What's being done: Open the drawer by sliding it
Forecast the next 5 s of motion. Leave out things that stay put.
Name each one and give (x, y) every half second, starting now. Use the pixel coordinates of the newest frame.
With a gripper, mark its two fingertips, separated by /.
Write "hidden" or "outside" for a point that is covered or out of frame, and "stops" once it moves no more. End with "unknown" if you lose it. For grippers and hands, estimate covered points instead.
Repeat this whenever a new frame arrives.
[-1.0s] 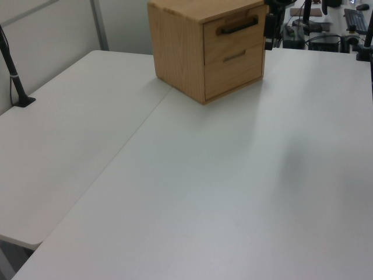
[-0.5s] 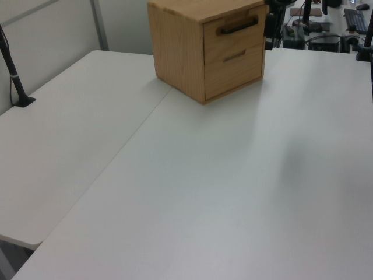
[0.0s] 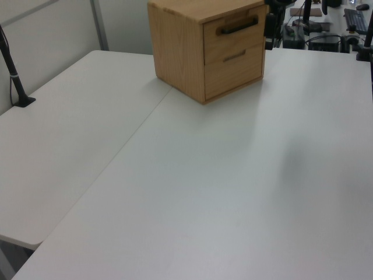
wooden drawer with black handle: (215, 28) (215, 28) (215, 28) (215, 28) (215, 28) (215, 28) (215, 28) (215, 28) (225, 32) (241, 39) (252, 44)
gripper: (275, 38)/(268, 49) (277, 37)/(269, 47) (274, 26)/(253, 30) (267, 26)/(252, 22) (263, 19)/(255, 15) (259, 21)/(252, 16) (255, 27)/(249, 21) (252, 29)/(247, 25) (264, 33)/(260, 31) (284, 40)/(279, 38) (300, 46)/(294, 45)

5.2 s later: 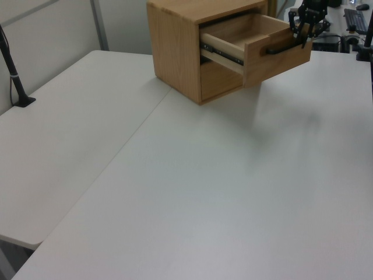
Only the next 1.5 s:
gripper: (302, 48)/(296, 46) (301, 38)/(287, 34) (301, 22)/(274, 13) (284, 29)/(263, 32)

